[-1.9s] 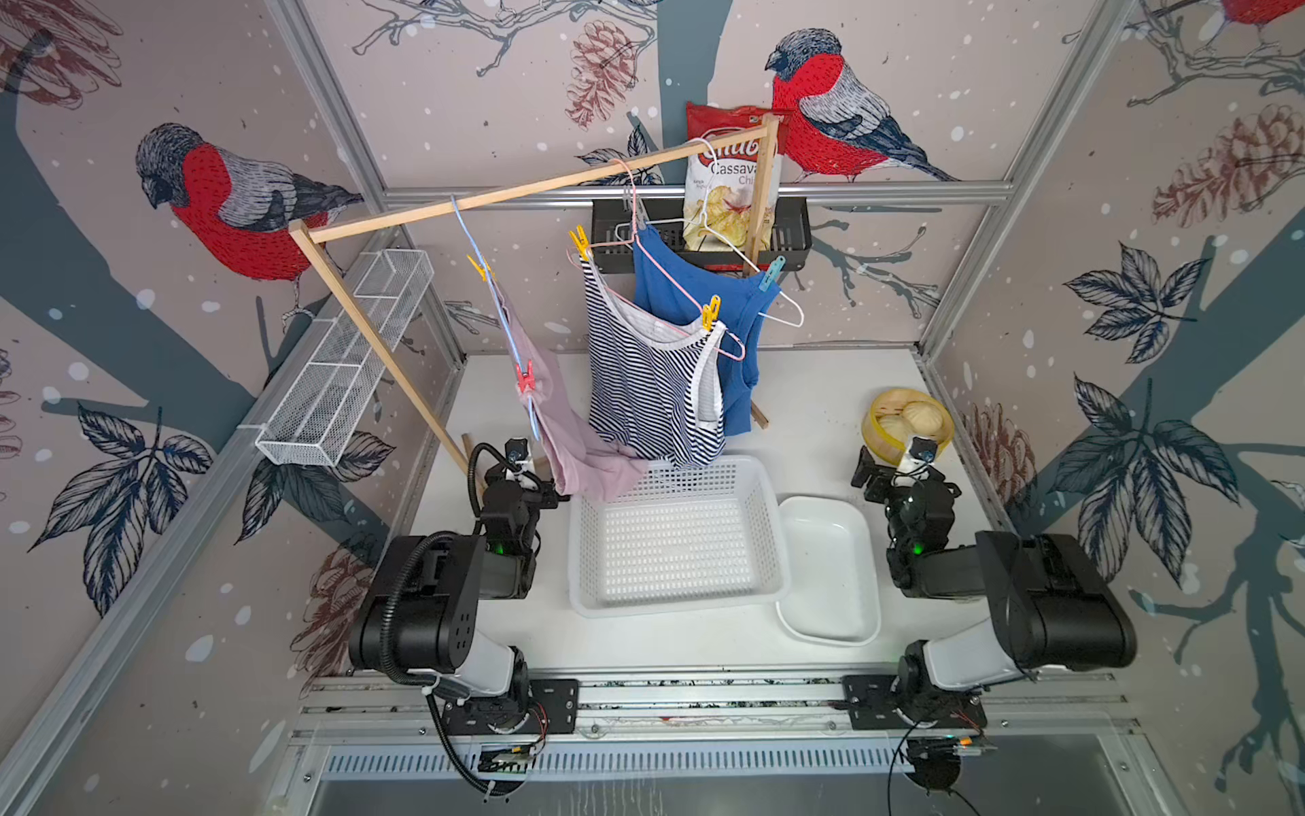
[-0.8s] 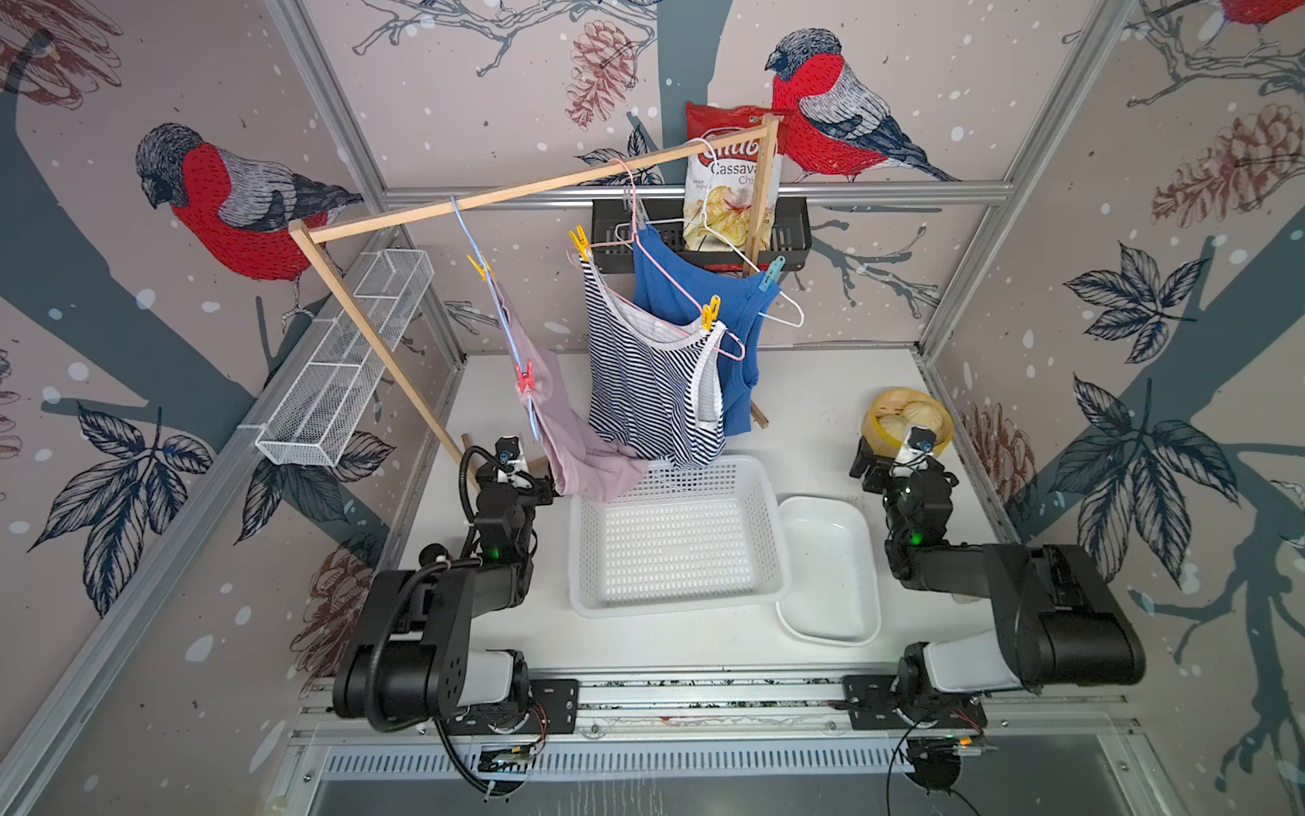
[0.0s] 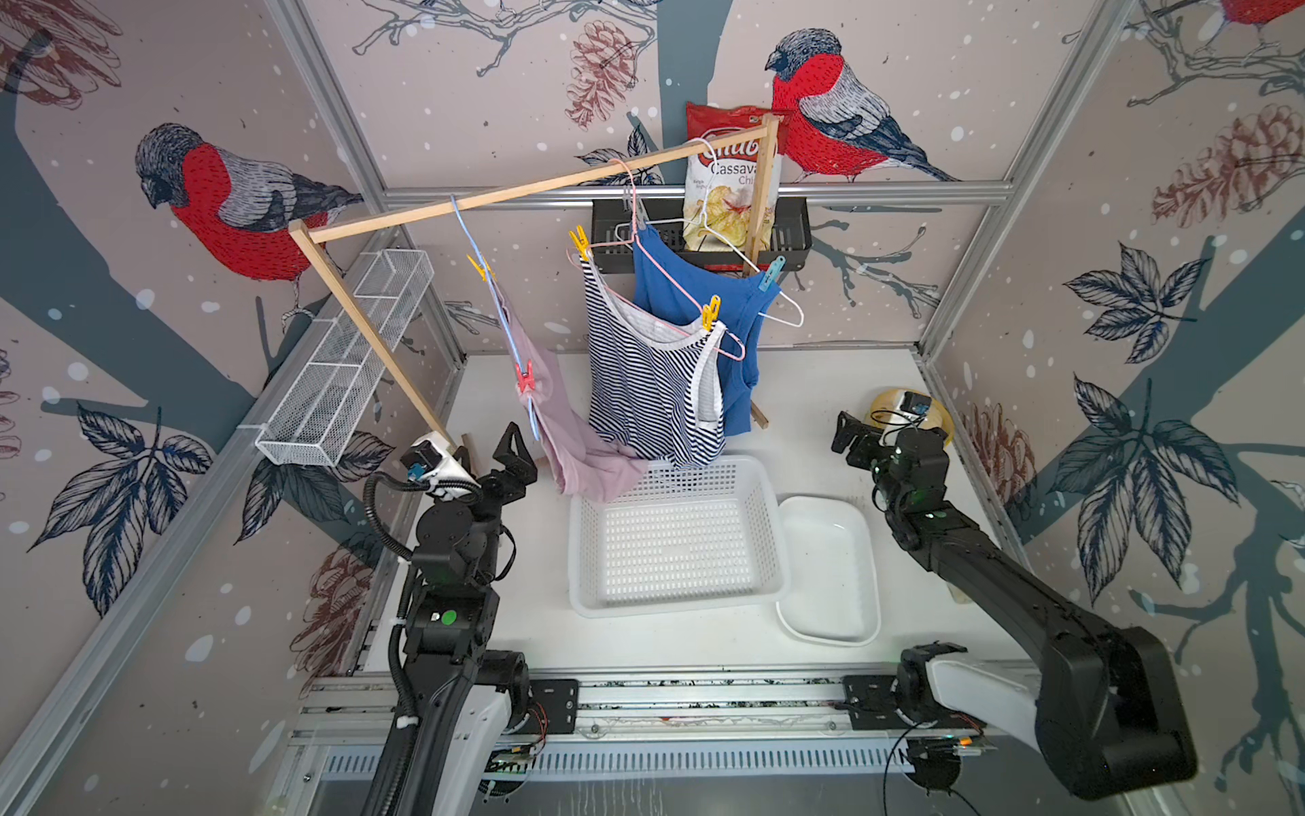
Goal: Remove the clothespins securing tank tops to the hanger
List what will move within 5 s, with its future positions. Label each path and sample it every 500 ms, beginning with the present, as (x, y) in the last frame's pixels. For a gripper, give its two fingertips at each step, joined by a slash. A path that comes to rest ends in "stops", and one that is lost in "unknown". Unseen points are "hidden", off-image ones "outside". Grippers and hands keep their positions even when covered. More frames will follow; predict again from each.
light blue wire hanger: (497, 320) (497, 320) (497, 320) (497, 320) (491, 316) (479, 315) (446, 298) (469, 293) (519, 285) (568, 257) (635, 242)
pink tank top: (567, 424) (567, 424) (567, 424) (567, 424) (562, 424) (549, 413) (526, 405) (520, 415) (552, 407) (586, 391) (633, 398)
yellow clothespin: (479, 267) (479, 267) (479, 267) (479, 267) (487, 263) (503, 257) (473, 251) (502, 245) (573, 232) (652, 206) (737, 211)
red clothespin: (524, 379) (524, 379) (524, 379) (524, 379) (514, 384) (482, 384) (459, 367) (459, 372) (483, 361) (504, 333) (547, 306)
robot's left gripper: (465, 447)/(513, 426) (430, 405)/(486, 393) (453, 389)/(508, 379) (479, 384)/(537, 379) (478, 407)/(534, 403) (491, 420)/(498, 419) (470, 401)/(474, 400) (464, 393)/(467, 393) (484, 402)/(488, 403) (508, 374)/(511, 376) (542, 362)/(545, 365)
robot's right gripper: (842, 415)/(891, 428) (809, 417)/(856, 422) (795, 435)/(841, 435) (789, 433)/(836, 430) (785, 441)/(831, 439) (781, 437)/(827, 437) (779, 436)/(825, 436) (786, 435)/(831, 435) stops

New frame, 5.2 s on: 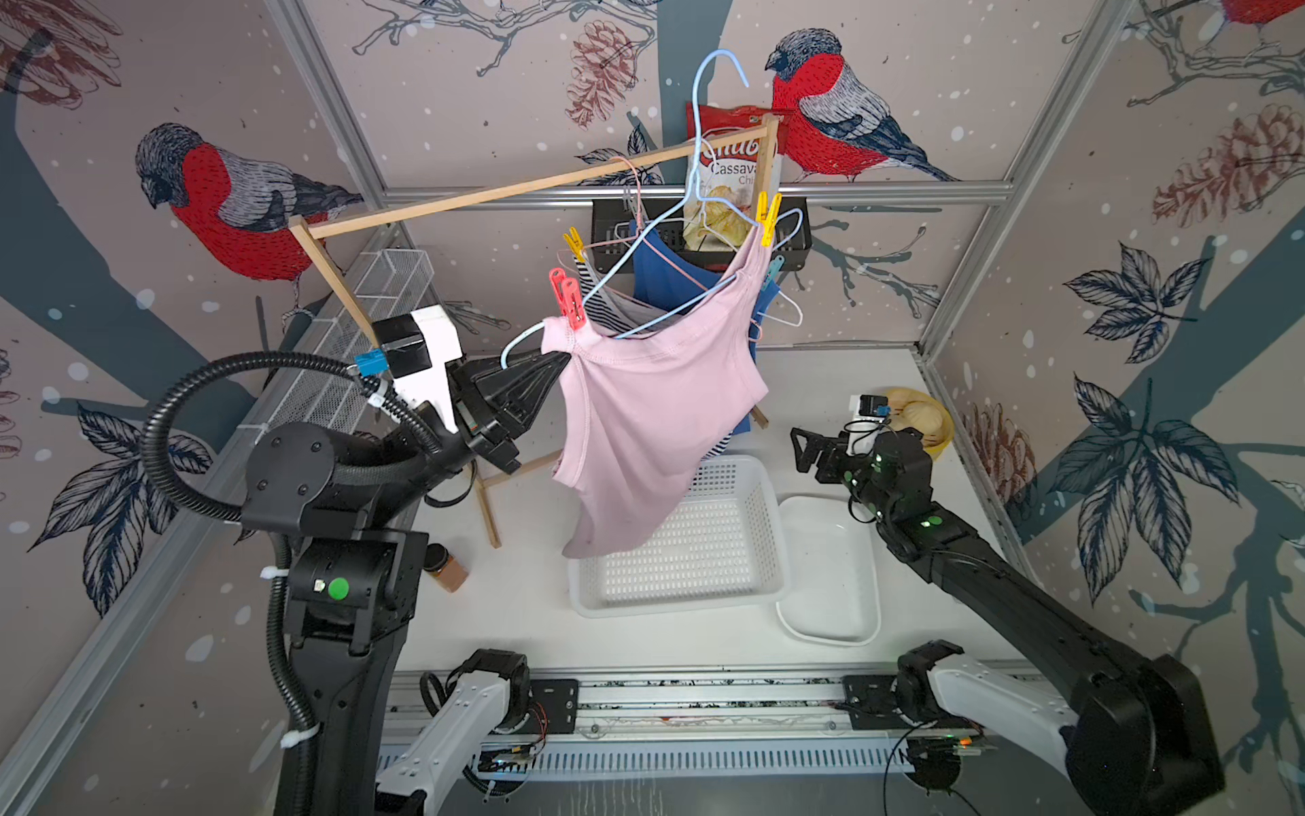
light blue wire hanger: (663, 241) (705, 304) (710, 329) (705, 344) (700, 360) (701, 389) (706, 416) (719, 424) stops
pink tank top: (652, 404) (681, 429) (684, 448) (681, 465) (678, 482) (677, 500) (678, 514) stops
yellow clothespin: (767, 218) (807, 296) (807, 324) (797, 339) (787, 354) (794, 379) (806, 404) (819, 416) (827, 424) stops
red clothespin: (567, 298) (611, 339) (620, 358) (620, 371) (620, 385) (627, 415) (636, 444) (646, 450) stops
robot's left gripper: (562, 346)/(564, 349) (603, 355)/(604, 358) (610, 431)/(611, 434) (595, 422)/(596, 425) (601, 425)/(603, 428) (617, 454)/(618, 457) (617, 466)/(618, 469) stops
robot's right gripper: (793, 431)/(838, 434) (799, 424)/(841, 429) (736, 451)/(772, 444) (679, 504)/(700, 476) (770, 462)/(799, 454) (840, 414)/(861, 399) (835, 400)/(844, 362) (841, 417)/(837, 378) (837, 424)/(830, 385) (832, 425)/(828, 404) (830, 418)/(830, 415)

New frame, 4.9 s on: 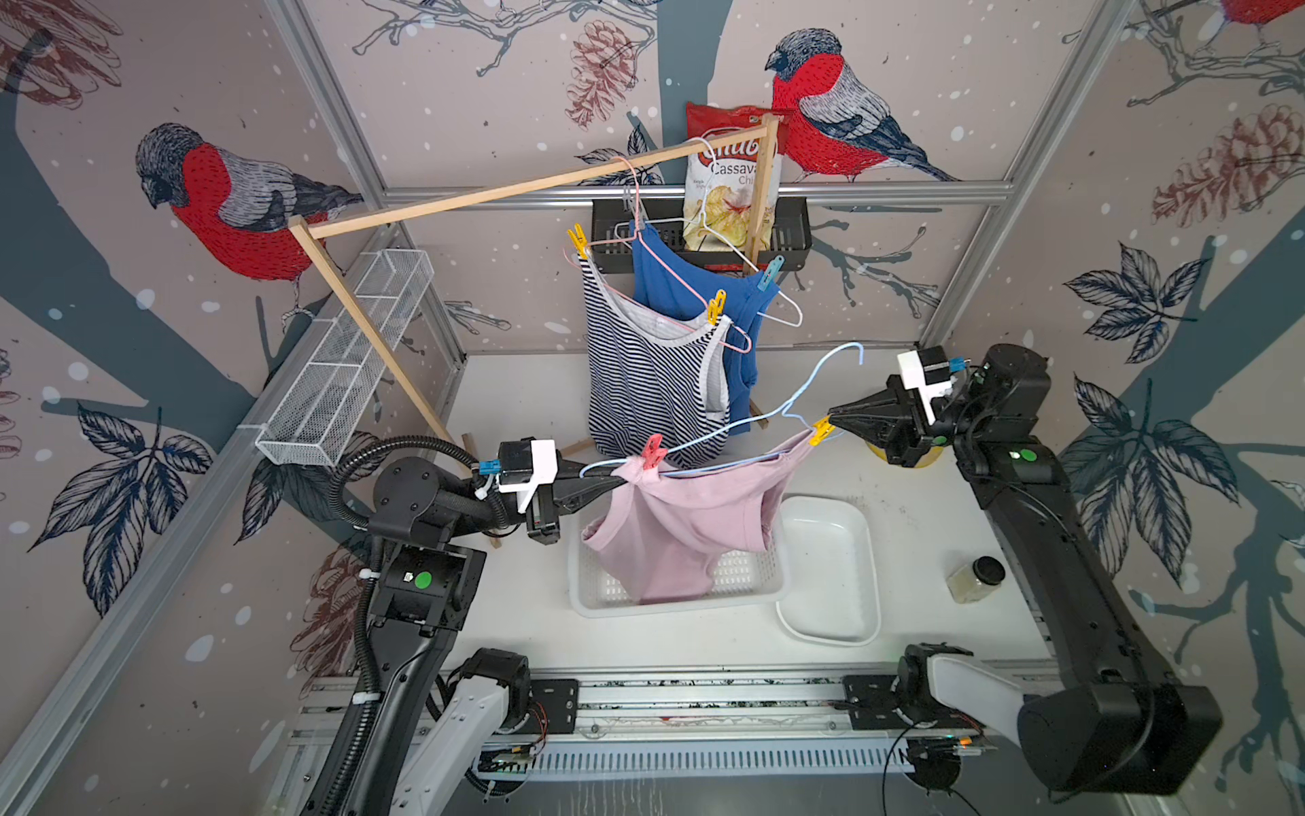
light blue wire hanger: (726, 428) (724, 428) (714, 416) (705, 399) (700, 396) (698, 394) (696, 392) (692, 395) (696, 396) stops
yellow clothespin: (822, 430) (830, 410) (828, 417) (814, 437) (802, 481) (811, 516) (815, 526) stops
red clothespin: (652, 451) (652, 451) (644, 445) (636, 436) (634, 433) (634, 431) (633, 430) (630, 435) (636, 436) (644, 435) (648, 435)
robot's right gripper: (830, 417)/(829, 414) (841, 399)/(841, 396) (838, 396)/(838, 393) (830, 410)/(831, 408) (810, 467)/(812, 466) (812, 502)/(815, 503) (818, 515)/(821, 516) (817, 501)/(820, 502) (812, 478)/(842, 484) (785, 409)/(814, 400) (749, 376)/(778, 359)

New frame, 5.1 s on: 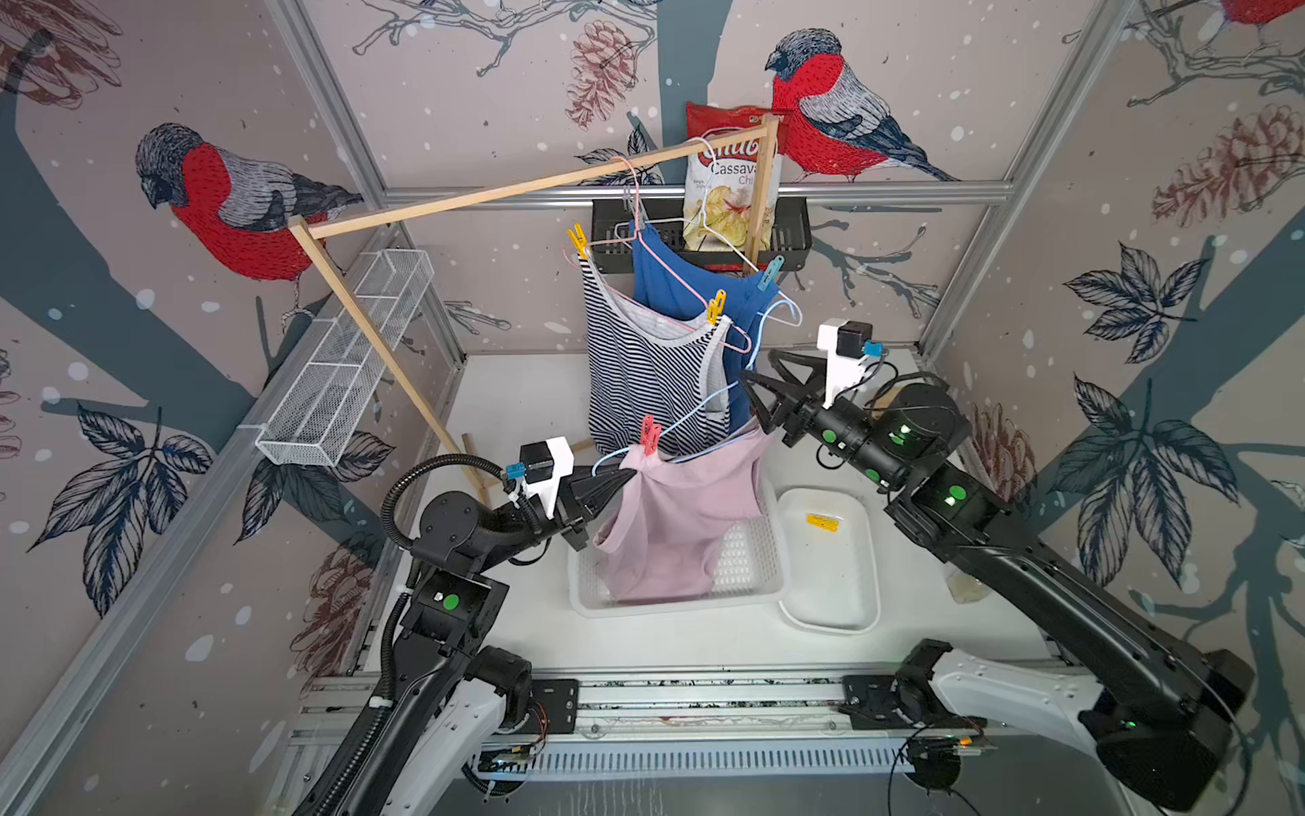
light blue wire hanger: (705, 398) (704, 398) (712, 412) (739, 451) (750, 465) (745, 462) (743, 458) (739, 458) (726, 472) (699, 506) (697, 505)
pink tank top: (677, 512) (675, 514) (688, 516) (701, 521) (714, 534) (714, 533) (713, 530) (711, 530) (707, 536) (699, 549) (692, 550)
red clothespin: (648, 435) (648, 435) (648, 428) (652, 418) (648, 471) (648, 478) (647, 479) (648, 486) (642, 485) (612, 453) (621, 453)
robot's left gripper: (631, 464)/(633, 467) (631, 463)/(632, 466) (619, 435)/(651, 497) (623, 410)/(657, 467) (626, 422)/(655, 486) (629, 447)/(653, 509) (642, 459)/(655, 495) (653, 475)/(656, 483) (639, 466)/(642, 471) (604, 435)/(608, 439) (620, 437)/(623, 441)
robot's right gripper: (740, 372)/(769, 354) (734, 356)/(742, 351) (740, 363)/(744, 360) (728, 407)/(730, 404) (746, 452)/(745, 447) (752, 446)/(750, 442) (755, 441)/(753, 437) (749, 439)/(747, 435) (729, 456)/(726, 452) (682, 479)/(680, 476) (673, 477)/(666, 463)

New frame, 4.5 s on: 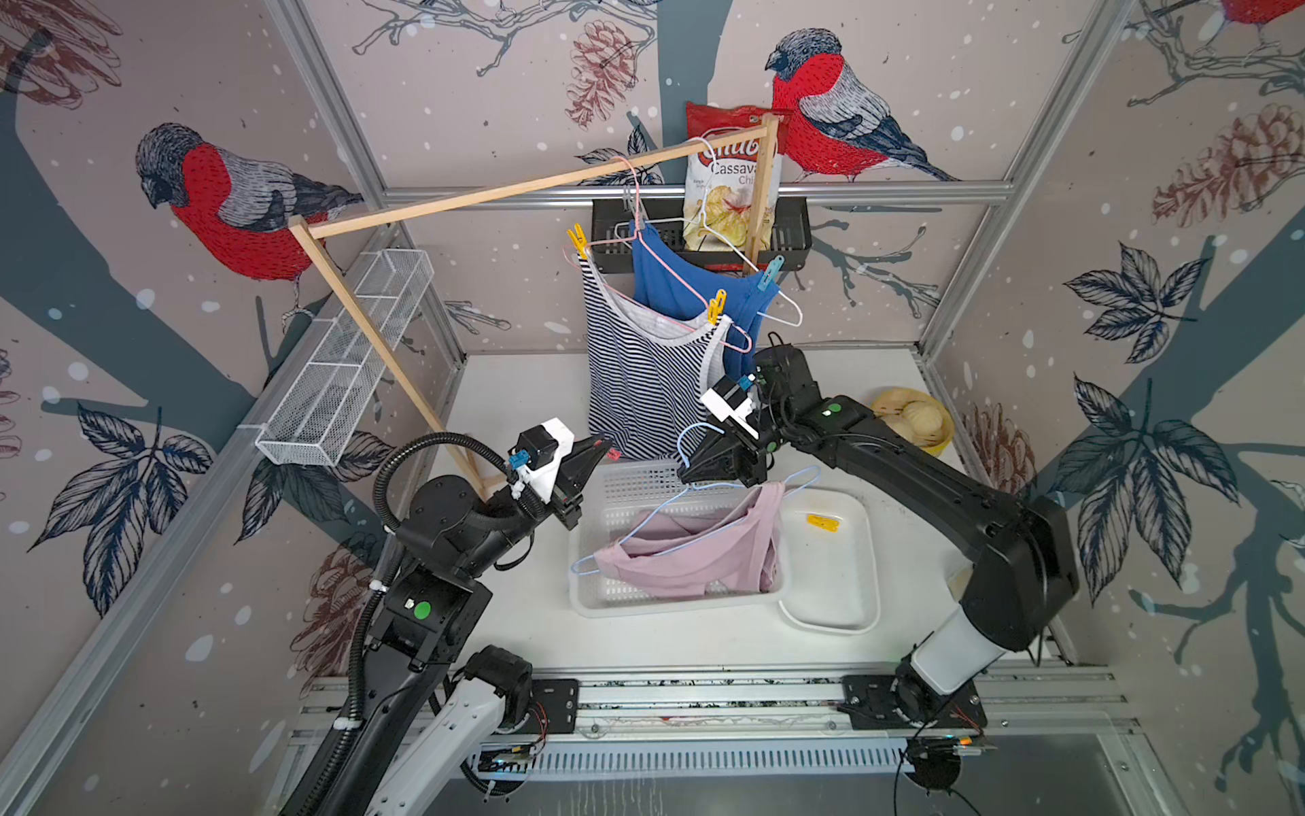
red clothespin: (612, 453) (621, 453) (626, 452) (627, 448) (628, 445) (638, 449) (655, 456) (681, 468) (706, 480) (742, 482) (800, 485)
robot's left gripper: (604, 435)/(608, 439) (620, 437)/(623, 441) (614, 430)/(618, 433) (614, 425)/(618, 428) (617, 424)/(621, 427) (622, 426)/(626, 429) (658, 440)/(661, 443) (721, 471)/(723, 476) (731, 473)/(735, 489) (677, 425)/(713, 482) (660, 431)/(704, 458)
robot's right gripper: (682, 479)/(680, 476) (673, 477)/(666, 463) (677, 461)/(680, 439) (671, 457)/(694, 423) (686, 465)/(707, 438) (695, 467)/(718, 439) (703, 486)/(716, 448) (722, 522)/(721, 467) (719, 509)/(718, 490) (725, 502)/(727, 492) (794, 487)/(802, 487)

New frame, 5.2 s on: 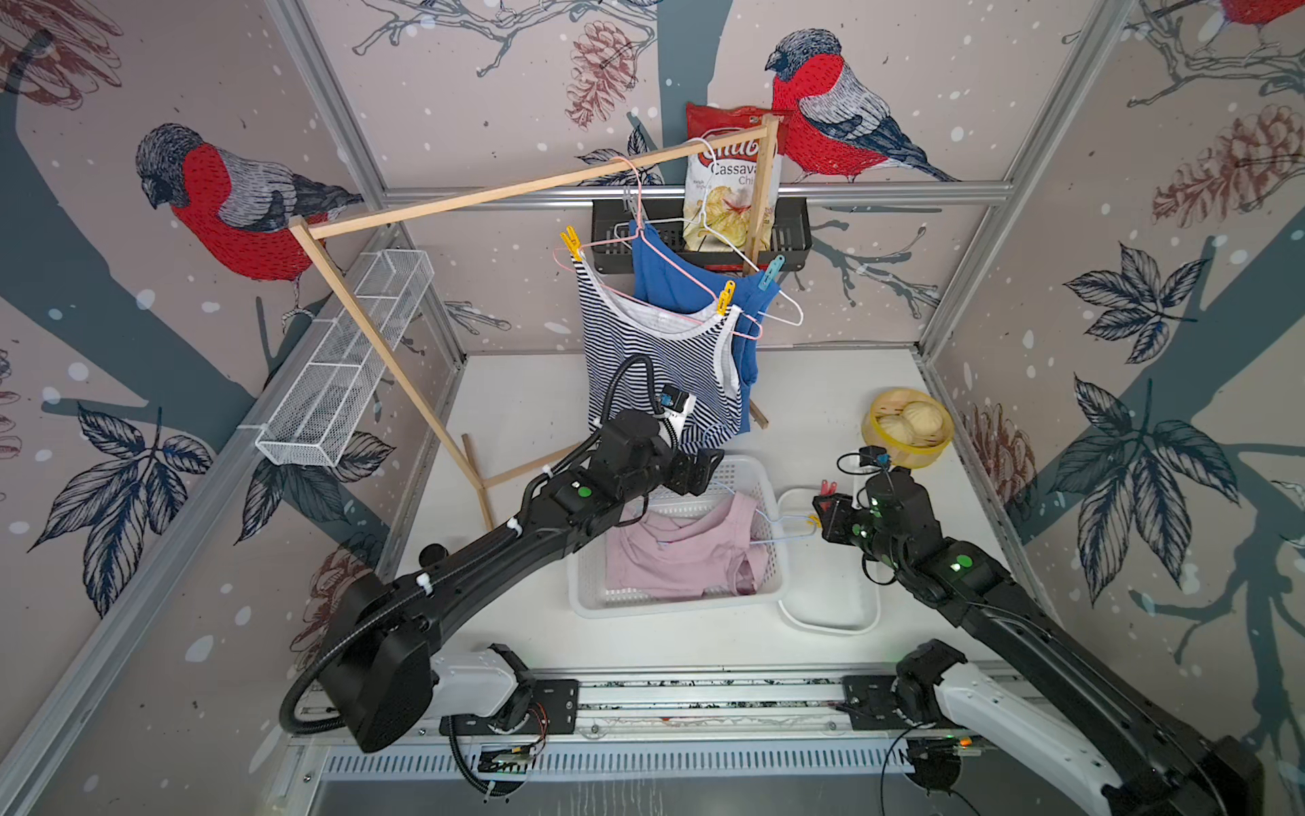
light blue wire hanger: (704, 526) (704, 526) (704, 526) (704, 526) (704, 528) (683, 520) (679, 496) (664, 459) (649, 422) (648, 410) (650, 404)
pink tank top: (687, 551) (687, 551) (687, 551) (687, 553) (687, 555) (669, 547) (675, 545) (667, 527) (658, 509) (656, 502) (655, 498)
red clothespin: (826, 492) (820, 518) (799, 530) stops
robot's left gripper: (680, 433)/(721, 453) (687, 439)/(725, 449) (680, 448)/(713, 455) (692, 451)/(715, 455) (706, 451)/(718, 453) (707, 439)/(710, 440) (697, 412)/(701, 413) (626, 376)/(630, 376) (627, 354)/(632, 355) (648, 347)/(653, 348) (661, 340)/(666, 341)
robot's right gripper: (815, 500)/(824, 502) (816, 518)/(830, 522) (811, 519)/(826, 523) (829, 499)/(853, 506) (834, 499)/(858, 507) (831, 490)/(854, 496) (819, 483)/(839, 483) (773, 491)/(793, 479) (720, 466)/(752, 446) (719, 443)/(739, 432) (744, 437)/(745, 436)

